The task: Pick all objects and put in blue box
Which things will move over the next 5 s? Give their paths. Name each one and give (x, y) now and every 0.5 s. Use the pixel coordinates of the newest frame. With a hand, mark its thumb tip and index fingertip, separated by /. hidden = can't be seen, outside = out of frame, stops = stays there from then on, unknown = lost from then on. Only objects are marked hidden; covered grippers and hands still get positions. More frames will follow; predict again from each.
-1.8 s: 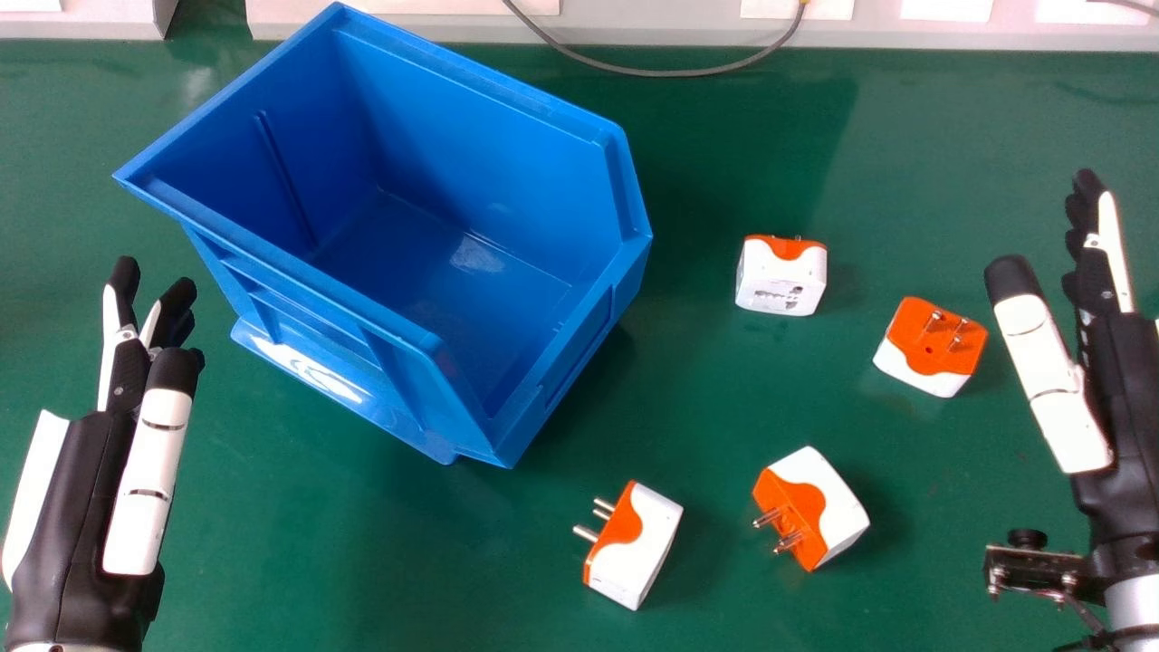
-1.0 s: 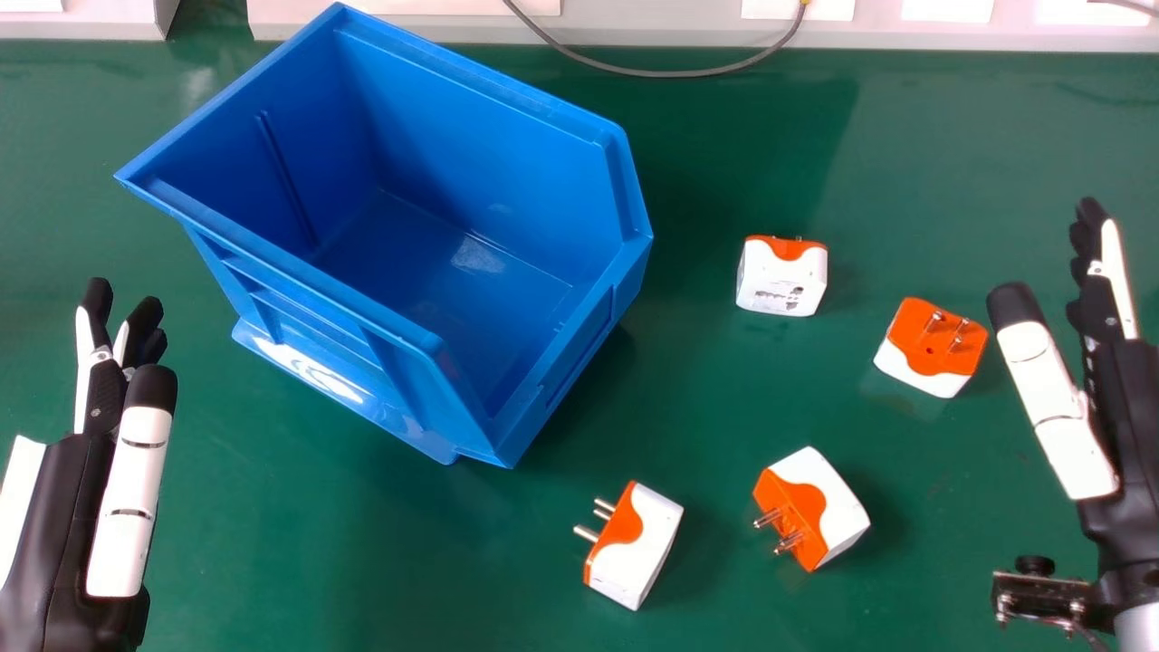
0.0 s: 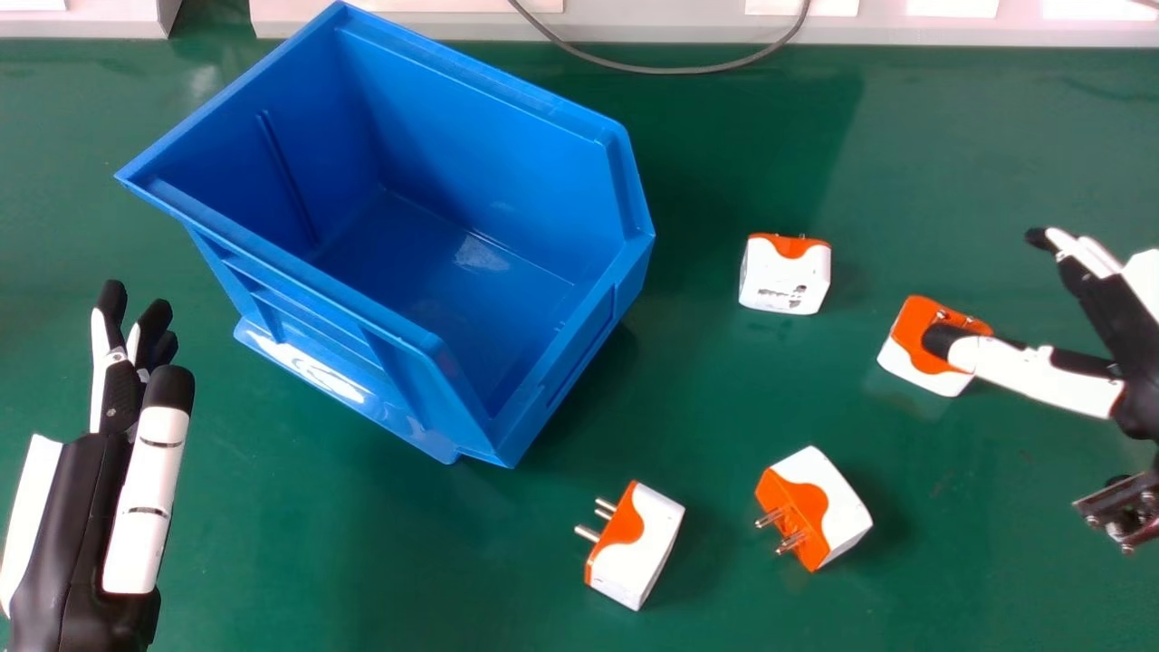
orange and white plug adapter: (935, 344) (935, 344) (935, 344) (935, 344) (937, 343) (938, 340) (935, 339) (933, 339) (944, 342) (953, 346) (880, 277)
left robot hand: (174, 371)/(114, 286) (177, 368)/(119, 284) (177, 368)/(119, 284) (175, 370)/(117, 285) (174, 373)/(116, 288) (173, 380)/(115, 294) (172, 384)/(114, 299) (174, 382)/(112, 293) (186, 388)/(114, 292) stops
right robot hand: (931, 337)/(1032, 235) (916, 400)/(996, 268) (920, 424)/(976, 284) (926, 423)/(978, 290) (923, 417)/(972, 291) (909, 404)/(958, 285) (905, 395)/(954, 284) (905, 382)/(954, 284) (920, 386)/(931, 293) (933, 398)/(942, 299) (853, 344)/(865, 225)

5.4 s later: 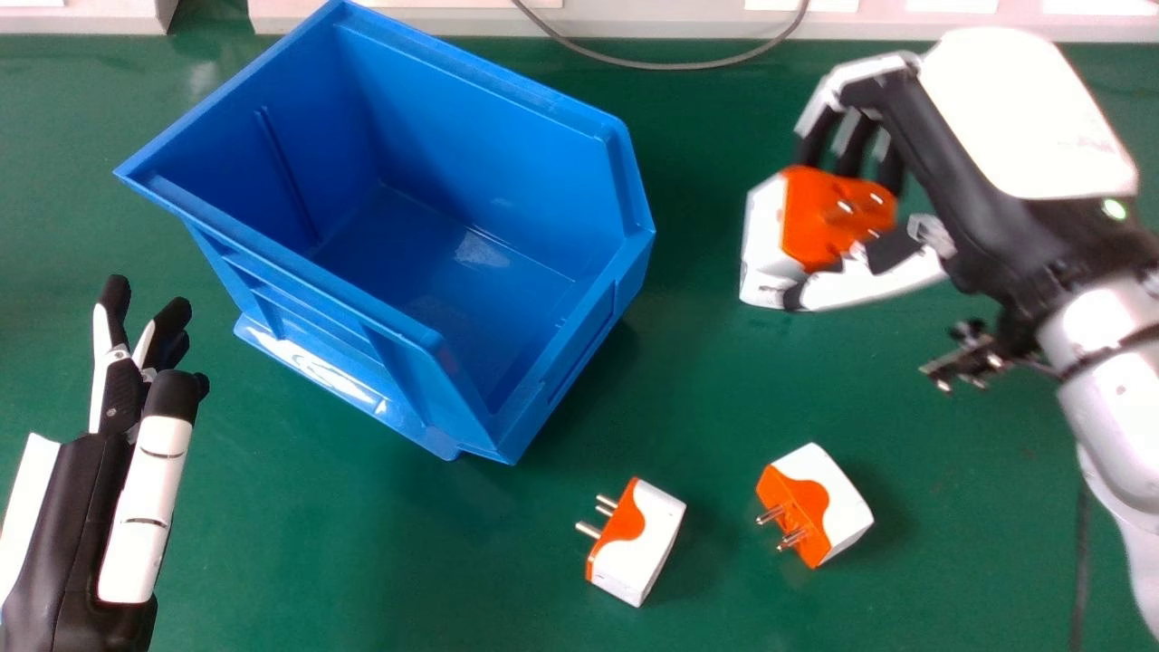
orange and white plug adapter: (822, 221) (618, 223) (527, 215) (480, 217) (459, 263) (439, 286) (418, 308) (409, 317) stops
left robot hand: (194, 382)/(119, 281) (210, 377)/(127, 273) (218, 379)/(134, 276) (229, 380)/(145, 277) (241, 378)/(155, 275) (248, 374)/(161, 271) (256, 371)/(168, 268) (258, 360)/(175, 260) (248, 355)/(170, 257) (241, 359)/(166, 261) (239, 363)/(168, 267)
right robot hand: (790, 301)/(804, 167) (592, 297)/(592, 167) (506, 280)/(503, 163) (461, 274)/(457, 169) (446, 307)/(439, 204) (421, 296)/(414, 154) (396, 285)/(389, 105) (402, 278)/(419, 83) (493, 310)/(540, 116) (657, 317)/(730, 132) (759, 297)/(818, 135)

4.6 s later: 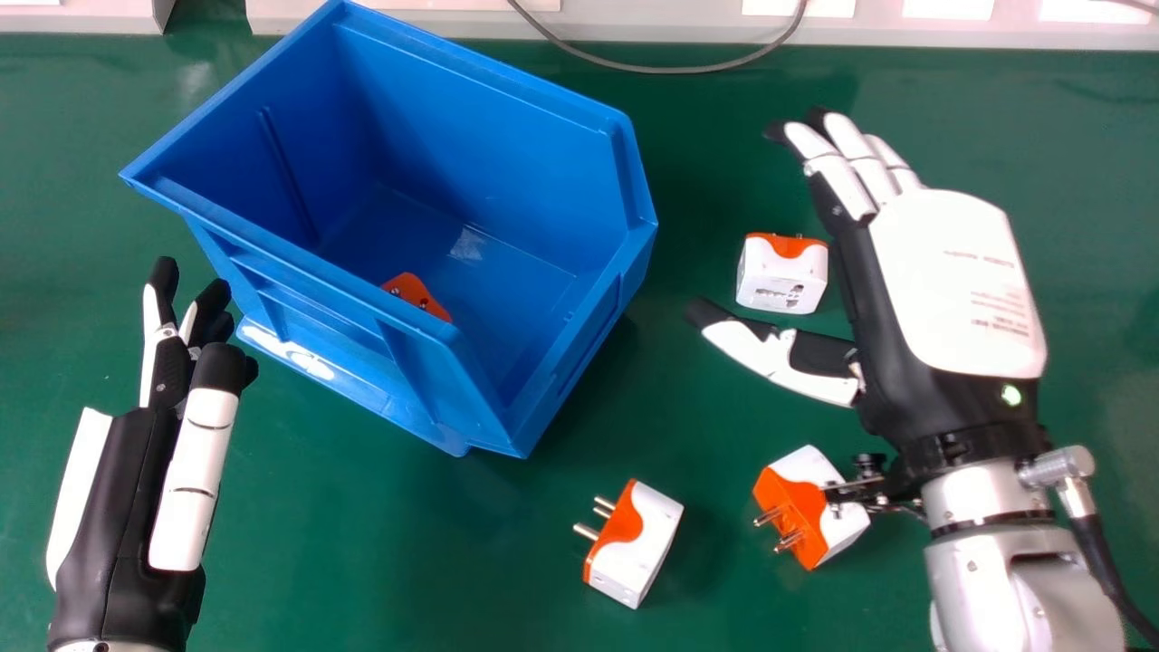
left robot hand: (241, 360)/(167, 263) (239, 364)/(168, 268) (232, 369)/(159, 272) (228, 374)/(154, 275) (221, 379)/(145, 280) (206, 383)/(133, 284) (193, 385)/(120, 283) (181, 389)/(107, 285) (169, 392)/(95, 288) (156, 396)/(84, 291) (151, 400)/(79, 295)
right robot hand: (694, 312)/(771, 130) (775, 293)/(829, 136) (770, 335)/(773, 192) (769, 334)/(773, 200) (763, 330)/(770, 205) (754, 329)/(763, 210) (756, 333)/(760, 221) (764, 332)/(764, 224) (772, 332)/(767, 228) (802, 320)/(778, 228) (803, 313)/(787, 231)

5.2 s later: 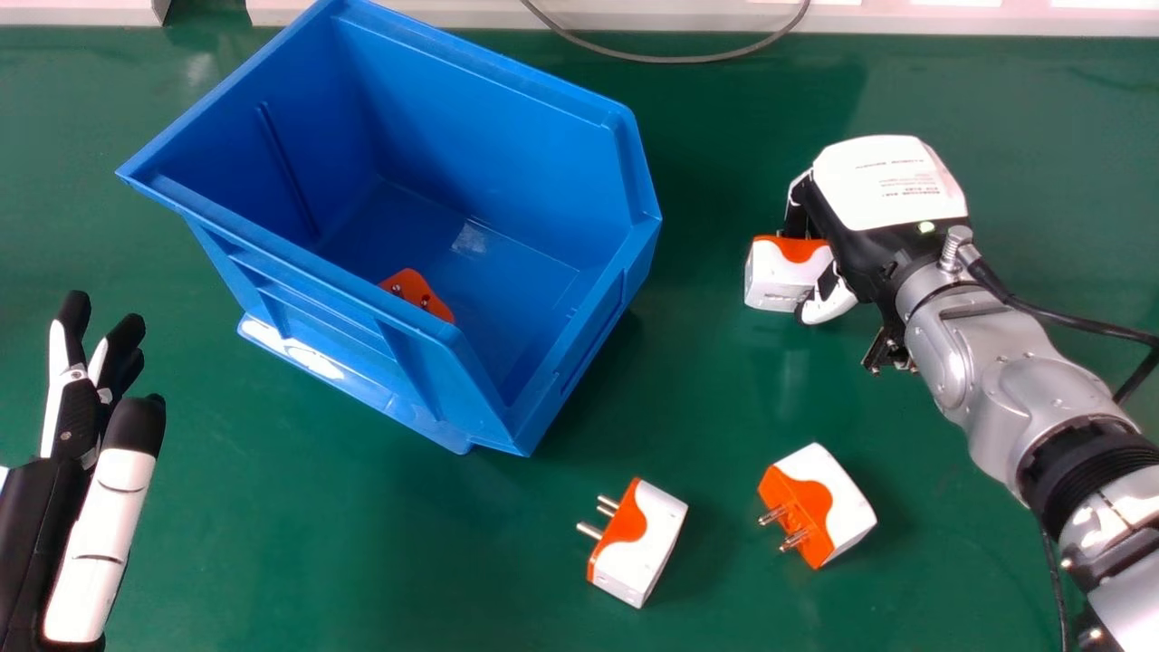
orange and white plug adapter: (790, 273) (795, 281) (789, 247) (762, 212) (635, 210) (512, 205) (438, 203) (442, 221) (488, 253) (520, 273) (520, 273)
left robot hand: (150, 402)/(78, 297) (153, 402)/(78, 296) (171, 393)/(93, 283) (201, 369)/(122, 263) (219, 352)/(140, 249) (219, 343)/(143, 249) (221, 340)/(148, 249) (228, 340)/(154, 248) (233, 339)/(157, 248) (236, 334)/(158, 243) (230, 322)/(155, 231)
right robot hand: (800, 312)/(790, 232) (806, 320)/(795, 238) (805, 294)/(792, 207) (776, 272)/(764, 170) (649, 275)/(634, 165) (532, 268)/(513, 159) (462, 261)/(440, 157) (429, 264)/(409, 143) (405, 274)/(387, 113) (388, 275)/(373, 82) (411, 274)/(415, 62)

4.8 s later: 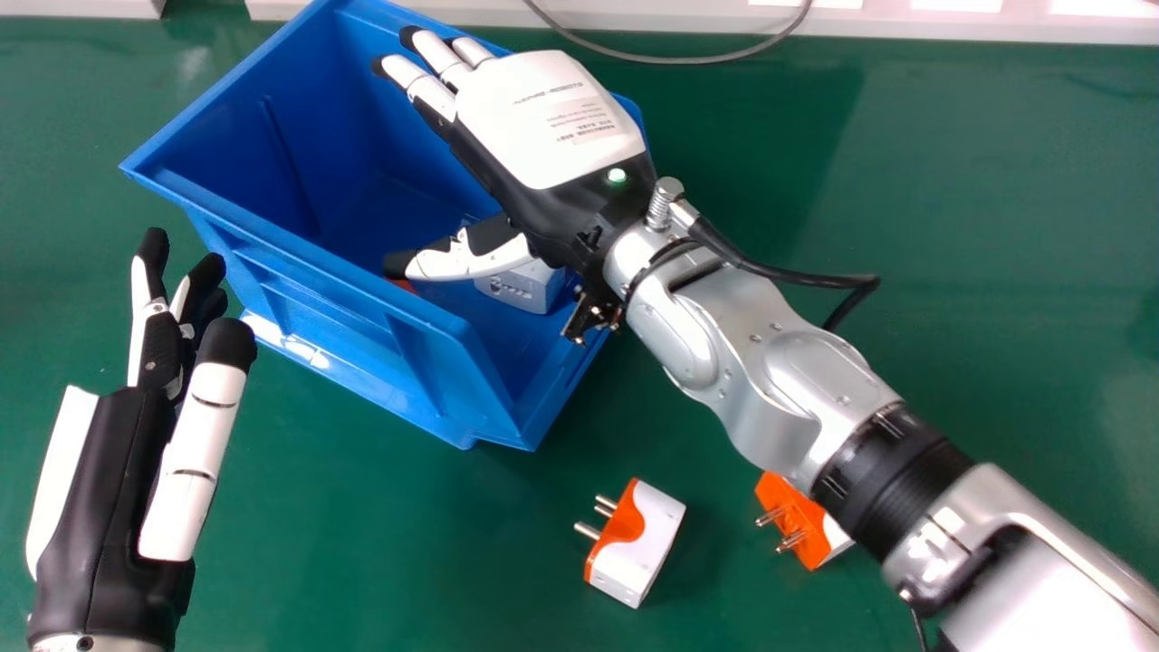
left robot hand: (232, 326)/(156, 234) (226, 313)/(154, 225) (214, 319)/(145, 230) (208, 325)/(143, 236) (203, 331)/(141, 243) (199, 330)/(137, 239) (194, 329)/(131, 237) (192, 331)/(125, 235) stops
right robot hand: (389, 266)/(379, 65) (455, 290)/(487, 56) (675, 377)/(762, 179) (713, 462)/(811, 290) (751, 547)/(860, 400) (741, 576)/(844, 443) (743, 575)/(843, 455) (746, 565)/(842, 457) (749, 551)/(840, 449) (753, 537)/(839, 442) (761, 546)/(829, 444)

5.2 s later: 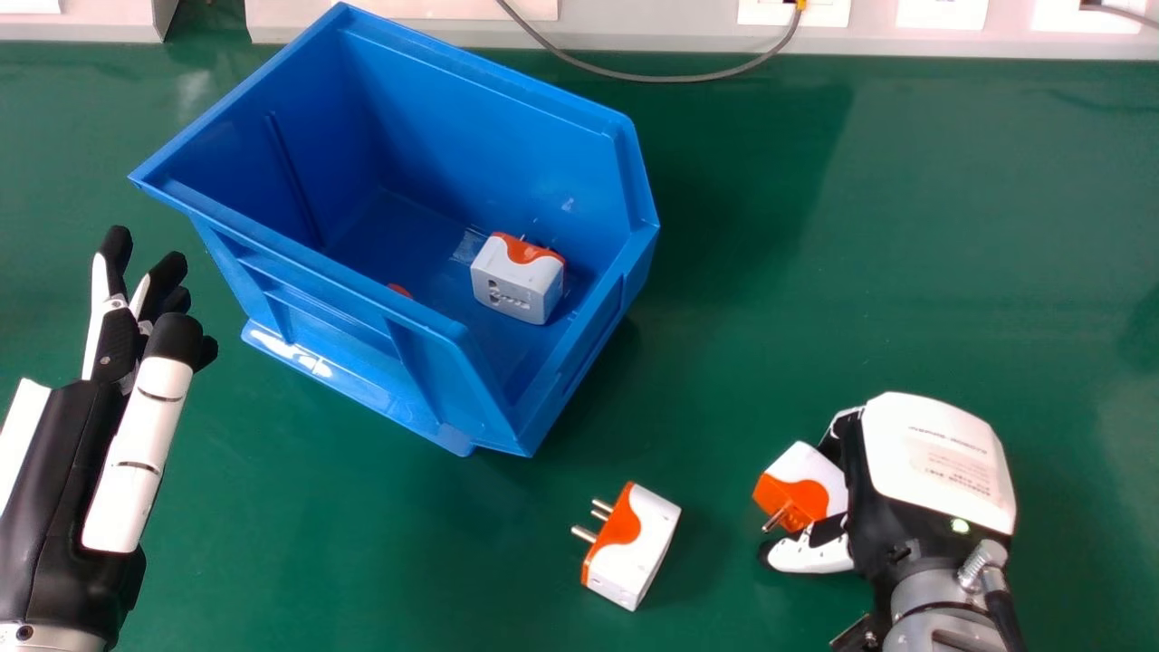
orange and white plug adapter: (808, 496) (793, 464) (660, 286) (519, 204) (461, 229) (431, 244) (392, 230) (361, 220) stops
right robot hand: (766, 554)/(824, 447) (744, 527)/(808, 417) (627, 366)/(664, 235) (505, 285)/(523, 156) (458, 298)/(464, 184) (452, 304)/(462, 180) (450, 284)/(493, 118) (480, 298)/(554, 99) (637, 446)/(735, 250) (623, 607)/(726, 404) (596, 619)/(685, 433)

